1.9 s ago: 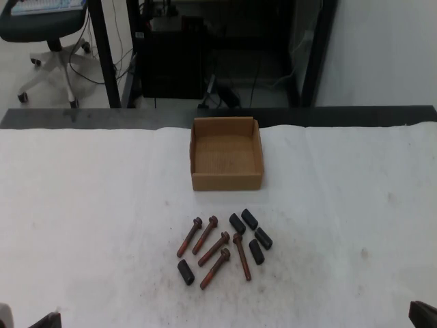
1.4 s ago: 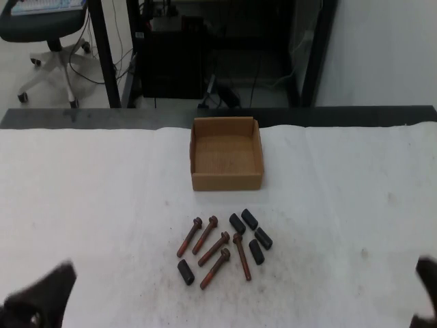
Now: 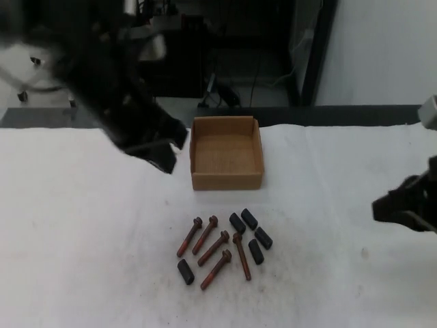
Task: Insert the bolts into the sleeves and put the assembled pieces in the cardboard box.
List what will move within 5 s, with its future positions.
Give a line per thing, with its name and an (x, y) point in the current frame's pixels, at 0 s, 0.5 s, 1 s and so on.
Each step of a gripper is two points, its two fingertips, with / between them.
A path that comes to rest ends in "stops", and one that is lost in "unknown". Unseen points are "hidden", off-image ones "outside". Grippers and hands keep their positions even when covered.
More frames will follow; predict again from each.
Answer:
rusty bolt: (190, 236) (190, 236) (190, 236) (190, 236) (190, 236) (193, 231) (195, 228) (193, 226) (193, 226) (194, 225) (186, 170)
left gripper: (164, 167)/(171, 170) (192, 207)/(200, 212) (182, 223)/(193, 228) (184, 222)/(196, 229) (185, 231)/(196, 240) (187, 235)/(198, 243) (191, 232)/(202, 239) (191, 219)/(199, 224) (191, 220)/(201, 226) (193, 223)/(202, 229) (183, 164)/(190, 168)
right gripper: (374, 214)/(374, 206) (319, 198)/(319, 189) (318, 197)/(318, 189) (318, 197)/(318, 189) (319, 194)/(319, 185) (320, 192)/(320, 182) (320, 193)/(320, 183) (321, 195)/(321, 186) (321, 197)/(321, 188) (321, 198)/(321, 189) (311, 211)/(310, 202)

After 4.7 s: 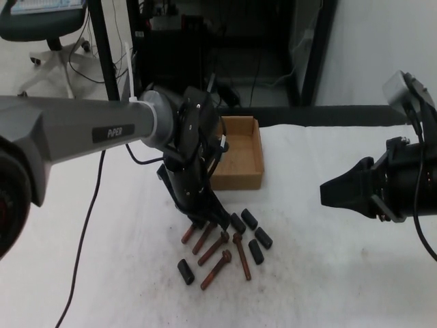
rusty bolt: (195, 224) (180, 134) (116, 132) (113, 179) (80, 154) (71, 150) stops
left gripper: (195, 223)/(201, 228) (175, 124)/(183, 128) (111, 115)/(121, 119) (109, 163)/(121, 167) (76, 134)/(88, 138) (66, 131)/(80, 135) stops
right gripper: (321, 198)/(321, 189) (304, 220)/(303, 211) (266, 242)/(271, 235) (207, 253)/(216, 246) (191, 288)/(206, 282) (179, 278)/(194, 272) (180, 271)/(196, 265) (185, 270)/(202, 264) (184, 280)/(200, 274) (183, 288)/(196, 282) (181, 287)/(195, 281)

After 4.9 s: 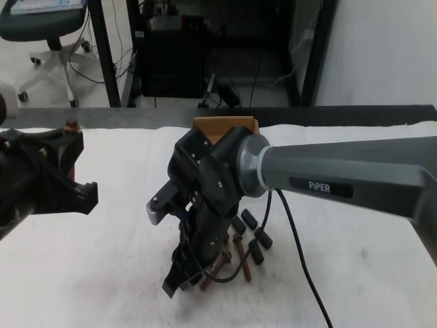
rusty bolt: (71, 154) (71, 154) (71, 154) (88, 137) (145, 99) (161, 45) (174, 46) (178, 49) (178, 51) (180, 54) (181, 57)
black sleeve: (185, 275) (184, 275) (186, 275) (194, 233) (208, 129) (189, 145) (191, 134) (194, 122) (196, 114) (196, 116) (196, 118)
left gripper: (67, 133)/(80, 137) (67, 133)/(80, 137) (67, 133)/(80, 137) (83, 116)/(96, 121) (139, 71)/(149, 79) (153, 15)/(164, 23) (166, 20)/(178, 29) (170, 23)/(182, 32) (172, 25)/(184, 35) (174, 28)/(185, 37) (176, 32)/(186, 40)
right gripper: (182, 287)/(195, 282) (180, 286)/(193, 280) (182, 285)/(195, 279) (190, 241)/(201, 235) (204, 140)/(209, 127) (184, 160)/(191, 142) (184, 148)/(191, 130) (186, 138)/(194, 119) (188, 130)/(197, 112) (188, 132)/(197, 114) (188, 134)/(197, 116)

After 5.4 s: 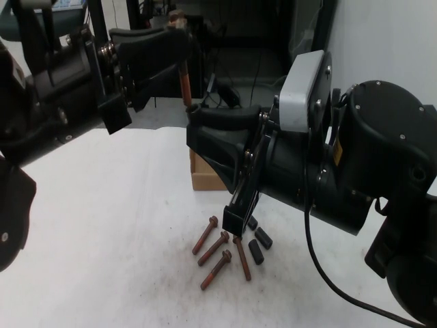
rusty bolt: (182, 59) (188, 61) (190, 64) (195, 77) (210, 100) (224, 124) (248, 91) (234, 130) (225, 153) stops
black sleeve: (196, 120) (196, 120) (197, 120) (198, 100) (210, 92) (223, 115) (246, 84) (233, 125) (224, 149) stops
left gripper: (177, 34)/(187, 42) (182, 34)/(193, 43) (185, 38)/(196, 48) (189, 51)/(201, 61) (191, 70)/(210, 90) (175, 39)/(194, 52) (171, 131)/(177, 137) (170, 146)/(175, 153) (179, 163)/(183, 170) (192, 182)/(195, 189) (197, 178)/(201, 185)
right gripper: (188, 136)/(197, 118) (188, 136)/(197, 118) (190, 135)/(198, 117) (188, 118)/(199, 100) (200, 105)/(210, 87) (215, 121)/(224, 109) (239, 84)/(249, 77) (228, 114)/(248, 112) (233, 110)/(257, 111) (259, 60)/(276, 63) (302, 137)/(309, 132)

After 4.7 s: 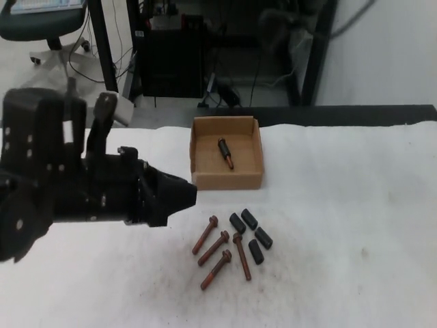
left gripper: (193, 189)/(196, 196) (199, 171)/(205, 178) (209, 210)/(216, 215) (209, 219)/(219, 228) (206, 222)/(216, 233) (207, 220)/(217, 230) (205, 224)/(216, 236) (204, 225)/(216, 237) (203, 226)/(214, 237) (201, 227)/(212, 238) (200, 229)/(208, 237)
right gripper: (268, 45)/(282, 49) (324, 197)/(328, 188) (345, 262)/(346, 250) (342, 266)/(342, 254) stops

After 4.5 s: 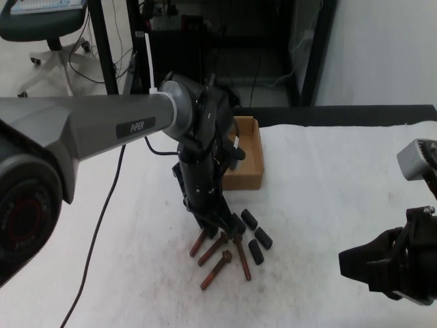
rusty bolt: (202, 236) (201, 234) (188, 222) (158, 195) (127, 168) (127, 201) (131, 204) (132, 205) (132, 209) (132, 213) (132, 216)
left gripper: (201, 227)/(212, 238) (200, 229)/(208, 237) (187, 217)/(194, 223) (155, 181)/(165, 187) (122, 146)/(136, 152) (122, 182)/(134, 187) (126, 186)/(138, 191) (127, 188)/(140, 193) (127, 192)/(140, 197) (128, 196)/(140, 202) (128, 199)/(140, 204)
right gripper: (341, 268)/(341, 256) (341, 268)/(341, 256) (333, 255)/(332, 242) (312, 222)/(311, 209) (292, 189)/(289, 176) (286, 222)/(290, 213) (259, 228)/(270, 224) (257, 215)/(271, 211) (260, 232)/(274, 225) (264, 248)/(277, 239) (264, 254)/(278, 245)

